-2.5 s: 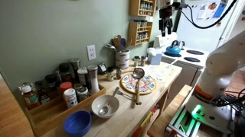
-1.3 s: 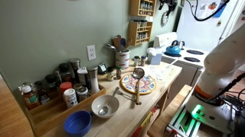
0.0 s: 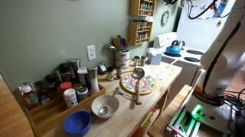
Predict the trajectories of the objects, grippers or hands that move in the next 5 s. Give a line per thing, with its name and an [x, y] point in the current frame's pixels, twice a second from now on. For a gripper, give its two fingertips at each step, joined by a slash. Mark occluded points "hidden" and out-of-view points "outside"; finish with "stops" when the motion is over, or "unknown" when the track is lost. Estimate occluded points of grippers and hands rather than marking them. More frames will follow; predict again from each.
gripper: [165, 5]/outside [161, 9]/outside [157, 12]/[154, 3] [155, 12]/[153, 3] [154, 12]/[152, 4] [153, 12]/[151, 4] [153, 13]/[151, 5] [155, 13]/[152, 5] [156, 13]/[153, 5] [157, 13]/[153, 6] [158, 15]/[154, 7]

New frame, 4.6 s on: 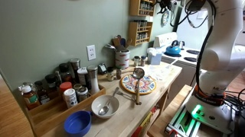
gripper: [157, 14]/[154, 6] [158, 15]/[154, 7] [161, 11]/[157, 4] [162, 5]/outside [158, 5]/outside [158, 8]/[152, 4] [157, 8]/[151, 4] [157, 8]/[151, 3] [155, 9]/[151, 5] stops

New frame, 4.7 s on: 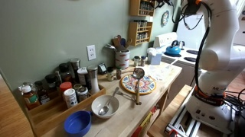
clear spice jar with black lid: [151, 7] [151, 7] [151, 7] [151, 7] [151, 7] [151, 7] [151, 6] [152, 6] [154, 5] [156, 5] [160, 8]
gripper: [155, 9]/[150, 4] [154, 9]/[150, 5] [154, 9]/[150, 5] [154, 9]/[150, 5] [154, 8]/[151, 5] [154, 8]/[151, 5] [154, 8]/[151, 4] [156, 6]/[153, 2] [159, 4]/[156, 0] [161, 4]/outside [165, 6]/[161, 2]

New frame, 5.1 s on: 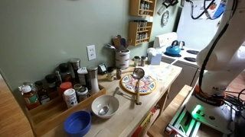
clear spice jar with black lid: [162, 10] [162, 17] [154, 27] [149, 33] [146, 36] [143, 41] [139, 50] [135, 57] [133, 61] [133, 62] [132, 63]
gripper: [166, 8]/[163, 5] [167, 14]/[163, 12] [158, 22]/[154, 22] [150, 31]/[147, 31] [150, 30]/[147, 31] [145, 37]/[142, 38] [140, 46]/[138, 47] [137, 53]/[135, 54] [135, 56]/[132, 58] [133, 58]/[131, 59] [133, 59]/[130, 60]

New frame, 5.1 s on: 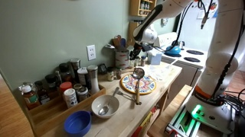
gripper: [133, 59]/[130, 60] [134, 59]/[130, 61] [135, 58]/[131, 60] [141, 54]/[137, 56] [144, 51]/[141, 52] [139, 51]/[140, 54] [128, 51]/[132, 56] [124, 52]/[128, 57] [121, 57]/[125, 62] [120, 62]/[123, 66] [118, 64]/[121, 68]

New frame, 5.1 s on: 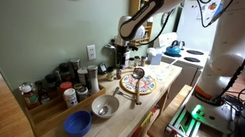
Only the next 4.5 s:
brown spice jar with green lid: [119, 73] [119, 73] [119, 73] [121, 69] [125, 60] [134, 46] [142, 33] [146, 26] [147, 23] [152, 15]
gripper: [118, 64]/[121, 69] [117, 65]/[120, 69] [117, 67]/[119, 70] [119, 65]/[121, 67] [123, 55]/[124, 57] [134, 40]/[135, 41] [144, 29]/[144, 29] [150, 19]/[150, 19] [149, 19]/[149, 19] [157, 10]/[156, 10]

